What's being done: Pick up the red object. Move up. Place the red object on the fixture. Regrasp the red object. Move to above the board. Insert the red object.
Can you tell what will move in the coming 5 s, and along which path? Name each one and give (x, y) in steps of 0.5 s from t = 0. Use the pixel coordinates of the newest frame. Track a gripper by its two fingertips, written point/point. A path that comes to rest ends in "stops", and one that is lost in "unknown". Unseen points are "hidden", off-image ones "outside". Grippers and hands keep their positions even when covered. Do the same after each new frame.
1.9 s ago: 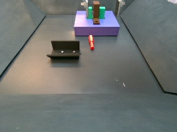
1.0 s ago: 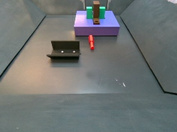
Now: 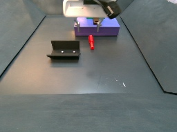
red cylindrical peg: (91, 42) (91, 42) (91, 42) (91, 42) (90, 42) (91, 42) (91, 41) (92, 35) (90, 31) (83, 31) (70, 30)
gripper: (78, 31)/(95, 31) (81, 35)/(97, 35) (82, 37)/(98, 38) (81, 38)/(97, 39) (86, 38)/(93, 39) (86, 38)/(93, 38) (86, 38)/(94, 38) (87, 36)/(95, 36) (88, 27)/(96, 27) (78, 26)/(87, 27) (65, 25)/(74, 27)

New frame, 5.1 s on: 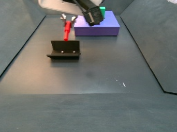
red cylindrical peg: (67, 30) (56, 31) (62, 37) (66, 42) (65, 43) (65, 42) (67, 43) stops
gripper: (62, 24)/(71, 26) (51, 24)/(61, 26) (56, 25)/(65, 27) (62, 35)/(71, 37) (60, 34)/(69, 36) (60, 32)/(69, 33) (62, 34)/(71, 35) (58, 34)/(75, 37) (56, 35)/(76, 38) (56, 35)/(76, 38) (60, 33)/(80, 36)

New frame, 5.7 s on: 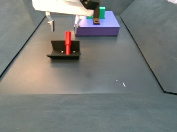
red cylindrical peg: (68, 42) (68, 42) (68, 42) (68, 42) (68, 42) (68, 42) (68, 42) (69, 42) (70, 40) (68, 36) (67, 32)
gripper: (53, 30)/(74, 33) (54, 28)/(75, 29) (52, 25)/(73, 26) (54, 27)/(75, 27) (58, 36)/(78, 36) (58, 36)/(77, 37) (59, 37)/(78, 39) (65, 38)/(74, 39) stops

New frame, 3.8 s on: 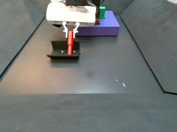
red cylindrical peg: (70, 42) (69, 38) (68, 34) (66, 23) (63, 0) hidden hidden hidden hidden (97, 0) (96, 10)
gripper: (66, 38)/(74, 39) (66, 38)/(75, 38) (65, 38)/(74, 38) (61, 18)/(71, 19) outside outside outside outside outside outside (92, 4)/(99, 4)

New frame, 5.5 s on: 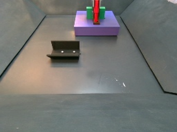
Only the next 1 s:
red cylindrical peg: (97, 11) (97, 12) (97, 15)
gripper: (92, 6)/(99, 6) (93, 7)/(101, 7) (93, 10)/(100, 10)

